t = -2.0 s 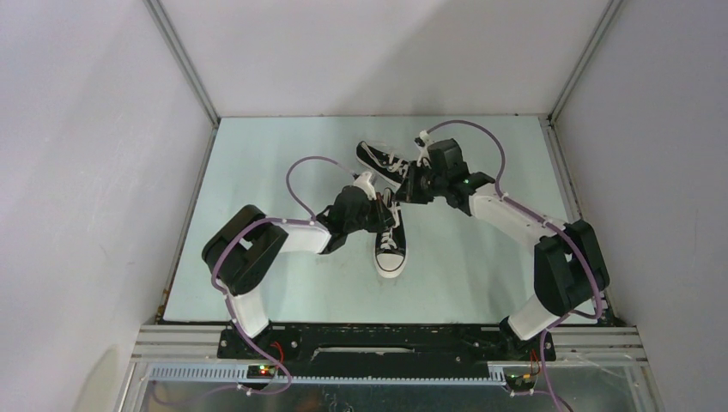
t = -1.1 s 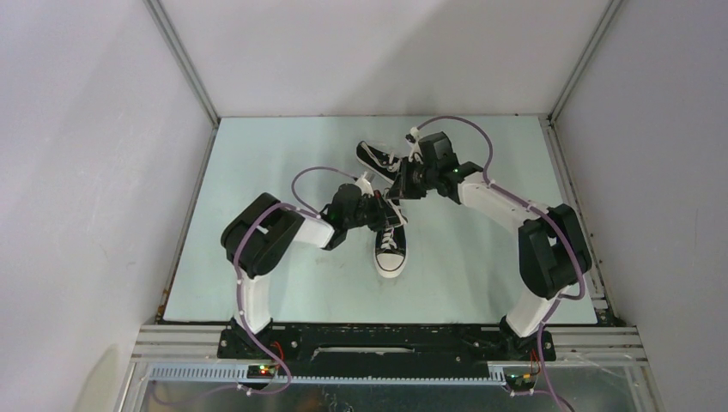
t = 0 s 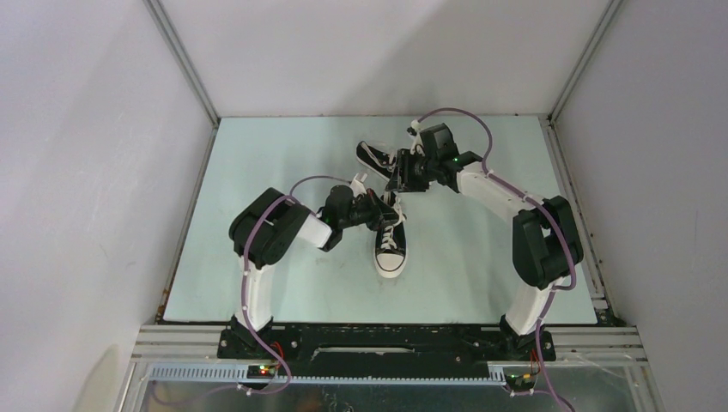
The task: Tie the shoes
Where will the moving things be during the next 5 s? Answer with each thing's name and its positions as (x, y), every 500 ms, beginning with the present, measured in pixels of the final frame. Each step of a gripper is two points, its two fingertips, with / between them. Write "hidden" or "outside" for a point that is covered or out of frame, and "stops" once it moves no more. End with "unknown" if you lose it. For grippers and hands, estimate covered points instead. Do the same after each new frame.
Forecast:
robot's left gripper: (405, 216)/(405, 216) (405, 216)/(405, 216) (405, 216)/(405, 216) (404, 216)/(404, 216) (403, 215)/(403, 215) (401, 218)/(401, 217) (393, 221)/(394, 220) (370, 220)/(385, 214) (374, 205)/(390, 201) (383, 209)/(384, 209) (382, 219)/(382, 219)
robot's right gripper: (388, 188)/(398, 189) (411, 201)/(421, 202) (405, 221)/(415, 218) (401, 220)/(409, 217) (402, 219)/(402, 219) (407, 218)/(407, 218) (407, 216)/(407, 216) (401, 215)/(401, 215) (398, 215)/(398, 215) (398, 216)/(398, 216) (402, 220)/(402, 220)

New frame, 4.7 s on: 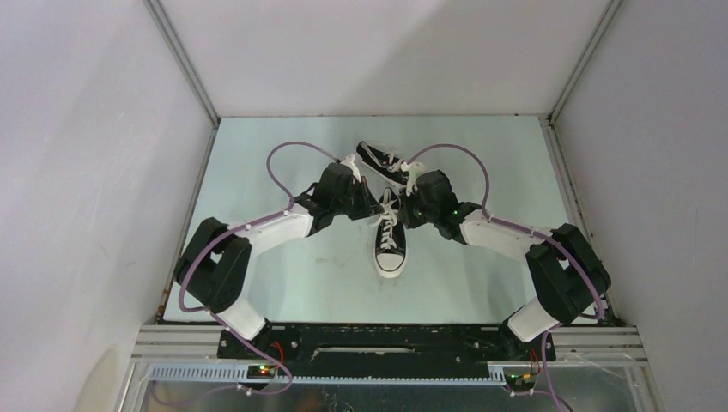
robot's left gripper: (383, 210)/(383, 210) (379, 231)/(379, 231) (374, 238)/(374, 238) (367, 238)/(367, 238) (378, 223)/(378, 223) stops
robot's right gripper: (398, 216)/(398, 216) (405, 223)/(405, 223) (413, 226)/(413, 226) (415, 229)/(415, 229) (406, 229)/(407, 228) (408, 221)/(418, 218) (397, 221)/(405, 216) (399, 221)/(407, 216) (402, 219)/(412, 214) (397, 216)/(399, 214) (401, 217)/(401, 217)

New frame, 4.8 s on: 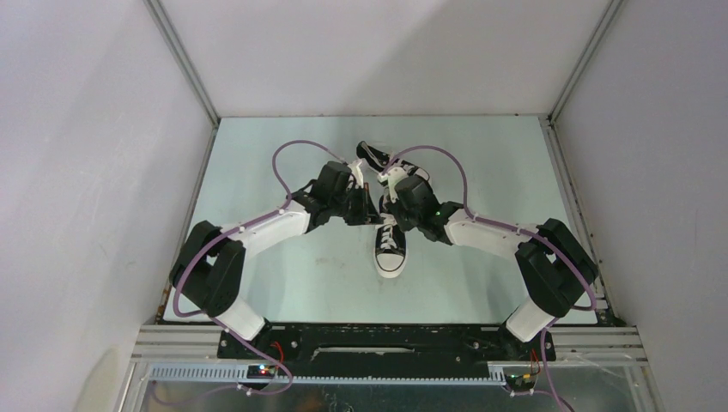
robot's left gripper: (382, 221)/(382, 221) (376, 227)/(376, 227) (372, 241)/(372, 241) (369, 236)/(369, 236) (361, 231)/(361, 231) (361, 230)/(361, 230) (361, 230)/(361, 230) (335, 223)/(355, 223) (277, 215)/(310, 210) (244, 224)/(277, 216) (232, 224)/(259, 214)
robot's right gripper: (399, 216)/(399, 216) (408, 216)/(408, 216) (414, 221)/(414, 221) (421, 224)/(421, 224) (423, 222)/(423, 222) (427, 222)/(427, 222) (427, 222)/(427, 222) (415, 209)/(437, 208) (458, 187)/(491, 191) (476, 213)/(510, 216) (485, 209)/(517, 212)

